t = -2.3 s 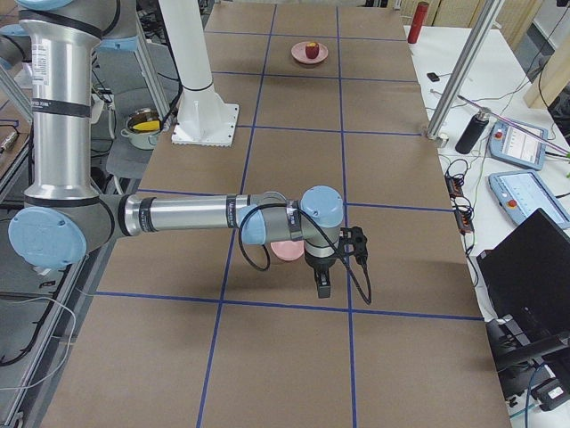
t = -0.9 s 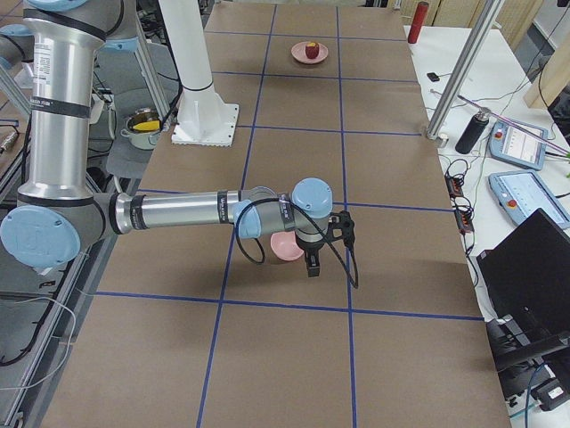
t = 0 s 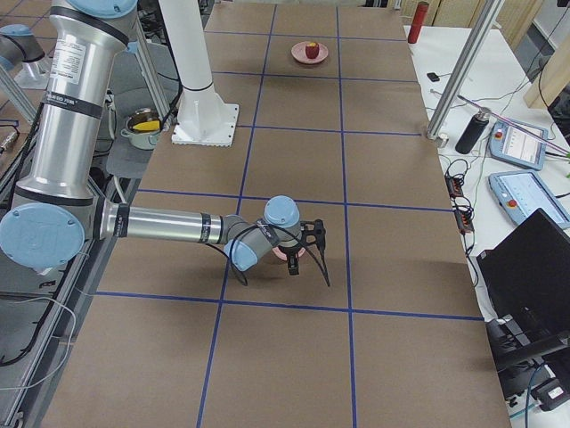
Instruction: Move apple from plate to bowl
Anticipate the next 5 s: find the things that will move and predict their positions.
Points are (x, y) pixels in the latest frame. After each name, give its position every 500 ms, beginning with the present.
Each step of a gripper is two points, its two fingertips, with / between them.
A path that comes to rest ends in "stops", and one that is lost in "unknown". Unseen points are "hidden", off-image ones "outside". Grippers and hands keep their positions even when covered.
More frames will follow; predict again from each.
pink bowl: (288, 246) (289, 242) (293, 235) (317, 194) (313, 170) (309, 146) (305, 123) stops
left gripper (near arm): (294, 275)/(294, 267) (292, 269)/(292, 262) (294, 259)/(294, 253) (316, 216)/(316, 212) (312, 187)/(312, 183) (307, 159)/(307, 155) (303, 131)/(303, 128) (316, 132)/(316, 129) (328, 133)/(328, 130) (346, 171)/(345, 168) (367, 233)/(366, 229)

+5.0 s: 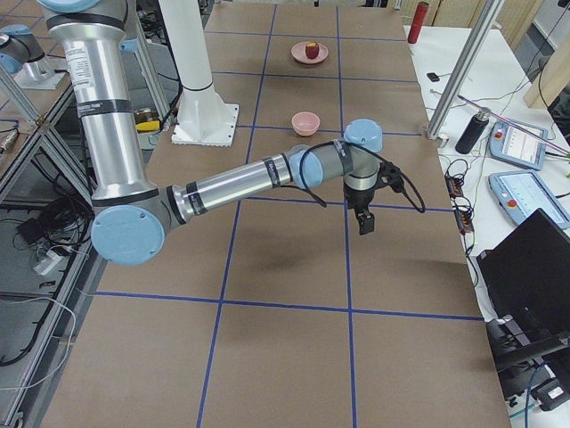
red and yellow apple: (312, 50) (312, 50) (312, 50) (312, 50) (312, 50) (312, 52) (314, 66) (316, 81) (316, 96) (309, 116) (308, 121)
left gripper (near arm): (367, 234)/(366, 230) (353, 259)/(352, 255) (338, 285)/(337, 280) (336, 289)/(335, 285) stops
right gripper (far arm): outside outside (311, 45)/(311, 38) (311, 48)/(311, 42) (311, 52)/(311, 46) (311, 58)/(312, 52) (315, 72)/(314, 65) (318, 86)/(316, 79) (320, 101)/(317, 94) (313, 122)/(311, 114) (311, 123)/(310, 115)

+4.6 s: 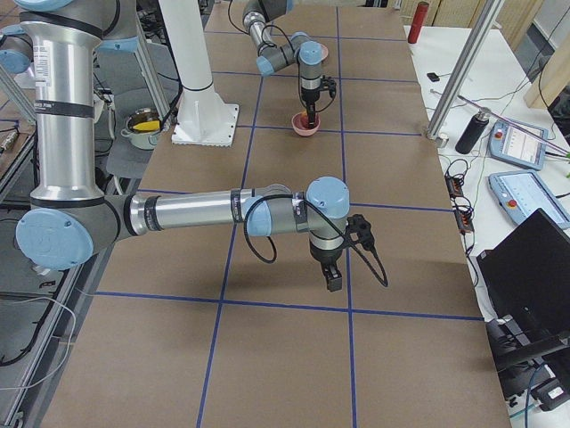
left gripper (near arm): (335, 291)/(334, 286) (335, 290)/(334, 286) (335, 290)/(334, 286) (333, 292)/(332, 288) (329, 297)/(328, 292) (325, 300)/(325, 296) stops
right gripper (far arm): (312, 126)/(310, 119) (311, 122)/(310, 114) (310, 118)/(309, 110) (313, 93)/(312, 86) (317, 52)/(317, 46) (322, 16)/(322, 12) outside outside outside outside outside

